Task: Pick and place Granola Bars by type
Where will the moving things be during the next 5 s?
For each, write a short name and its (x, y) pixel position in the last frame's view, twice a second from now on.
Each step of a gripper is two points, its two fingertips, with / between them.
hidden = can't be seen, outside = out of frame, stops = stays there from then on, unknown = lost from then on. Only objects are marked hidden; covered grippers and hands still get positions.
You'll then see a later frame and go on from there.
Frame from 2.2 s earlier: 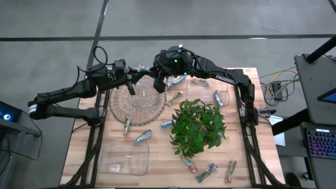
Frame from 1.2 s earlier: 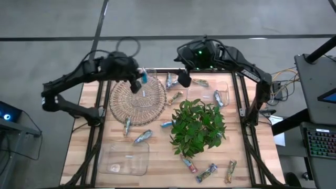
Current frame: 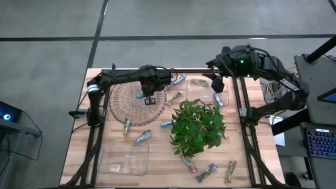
blue granola bar: (145, 94) (148, 99) (148, 104) stops
robot's left gripper: (146, 94)/(146, 94) (150, 99)/(150, 99) (148, 102)/(148, 103) (149, 101)/(149, 104) (150, 94)/(150, 99) (151, 81)/(153, 86) (151, 66)/(156, 69) (154, 67)/(159, 70) (164, 69)/(168, 73) (169, 70)/(172, 75) (173, 73)/(176, 77)
robot's right gripper: (203, 74)/(206, 65) (203, 78)/(206, 69) (208, 75)/(212, 66) (209, 75)/(212, 66) (208, 76)/(212, 67) (209, 75)/(212, 66) (210, 73)/(214, 65) stops

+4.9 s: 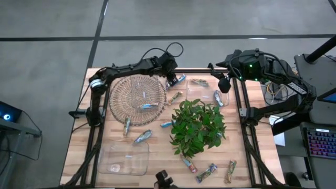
robot's left gripper: (172, 72)/(175, 76) (175, 79)/(177, 83) (176, 82)/(178, 86) (177, 83)/(179, 87) (176, 82)/(179, 86) (179, 79)/(181, 83) (177, 78)/(181, 81) (174, 81)/(177, 84) (174, 82)/(177, 85) (176, 83)/(177, 84) (176, 82)/(176, 82)

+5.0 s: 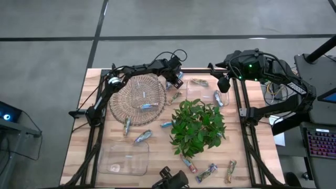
blue and silver granola bar: (177, 79) (176, 80) (176, 88) stops
robot's left gripper: (176, 82)/(176, 82) (176, 76)/(176, 76) (175, 74)/(175, 74) (169, 80)/(169, 80) (168, 85)/(170, 87) (169, 89)/(172, 91) (171, 88)/(174, 90) (170, 85)/(174, 86) (175, 81)/(178, 83) (174, 83)/(177, 86) (176, 80)/(178, 83)

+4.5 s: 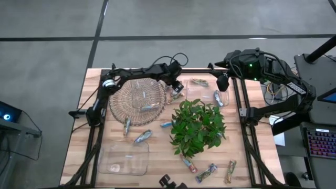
blue and silver granola bar: (176, 88) (176, 88) (176, 88) (176, 88) (176, 88) (177, 89) (177, 89) (177, 89) (178, 85) (179, 76) (181, 65)
robot's left gripper: (174, 83)/(177, 86) (176, 80)/(178, 83) (173, 81)/(177, 85) (170, 83)/(174, 88) (170, 86)/(174, 91) (170, 88)/(174, 93) (172, 89)/(174, 92) (173, 90)/(173, 90) (173, 88)/(173, 88) (174, 78)/(174, 78) (174, 65)/(174, 65)

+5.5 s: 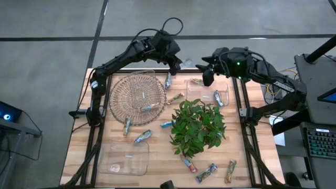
blue and silver granola bar: (185, 65) (178, 87) stops
robot's left gripper: (181, 62)/(181, 62) (185, 64)/(185, 64) (185, 64)/(185, 64) (187, 65)/(187, 65) (186, 59)/(186, 59) (178, 49)/(178, 49) (162, 56)/(162, 56) (159, 59)/(159, 60) (159, 60)/(160, 64) (159, 65)/(159, 69) (157, 66)/(157, 71)
robot's right gripper: (197, 65)/(202, 59) (199, 60)/(204, 54) (199, 60)/(204, 55) (199, 64)/(204, 58) (189, 67)/(194, 62) (183, 65)/(187, 61) (178, 65)/(182, 60) (176, 73)/(180, 69) (174, 77)/(178, 73) (173, 80)/(177, 76) (172, 86)/(176, 82)

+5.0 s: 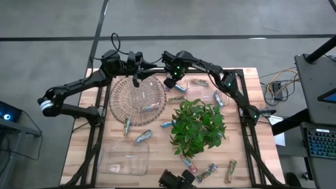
blue and silver granola bar: (178, 87) (178, 87) (178, 87) (178, 86) (179, 79) (188, 72) (199, 69) (210, 78) (214, 92) (215, 98) (215, 100)
robot's left gripper: (157, 66)/(157, 71) (156, 67)/(156, 72) (156, 67)/(156, 72) (156, 66)/(156, 70) (156, 66)/(156, 70) (156, 66)/(156, 70) (156, 64)/(156, 68) (155, 59)/(156, 63) stops
robot's right gripper: (172, 86)/(176, 82) (175, 86)/(179, 82) (176, 89)/(180, 86) (178, 88)/(178, 88) (177, 77)/(177, 77) (188, 67)/(188, 67) (196, 65)/(196, 65) (213, 75)/(213, 75) (214, 90)/(214, 90) (213, 98)/(213, 98) (213, 98)/(213, 98)

